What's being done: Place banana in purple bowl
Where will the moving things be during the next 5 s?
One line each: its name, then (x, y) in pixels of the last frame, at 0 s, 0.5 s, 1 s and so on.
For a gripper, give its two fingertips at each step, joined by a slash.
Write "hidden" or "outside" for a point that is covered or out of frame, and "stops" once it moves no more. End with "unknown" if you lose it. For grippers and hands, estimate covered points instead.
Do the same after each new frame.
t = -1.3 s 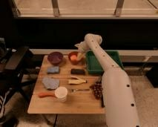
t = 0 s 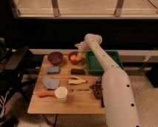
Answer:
robot's right gripper: (78, 59)/(76, 46) (78, 59)/(76, 46) (78, 59)/(76, 46) (78, 61)/(75, 48) (79, 69)/(76, 56) (80, 71)/(77, 58) (79, 74)/(77, 61) (80, 83)/(78, 70) (82, 86)/(81, 74) (82, 87)/(81, 77) (81, 83)/(81, 81)

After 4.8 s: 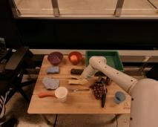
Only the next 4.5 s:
yellow peeled banana: (77, 81) (78, 79) (79, 70) (78, 65) (73, 60) (66, 51) (64, 49) (60, 50) (58, 52) (57, 53)
robot's right gripper: (81, 85)/(81, 80) (82, 79)/(82, 79) (82, 68)/(82, 68) (82, 65)/(82, 64) (77, 59)/(77, 58) (70, 49)/(70, 49) (70, 49)/(69, 48) (64, 48)/(63, 47) (64, 50)/(63, 47) (64, 54)/(62, 45)

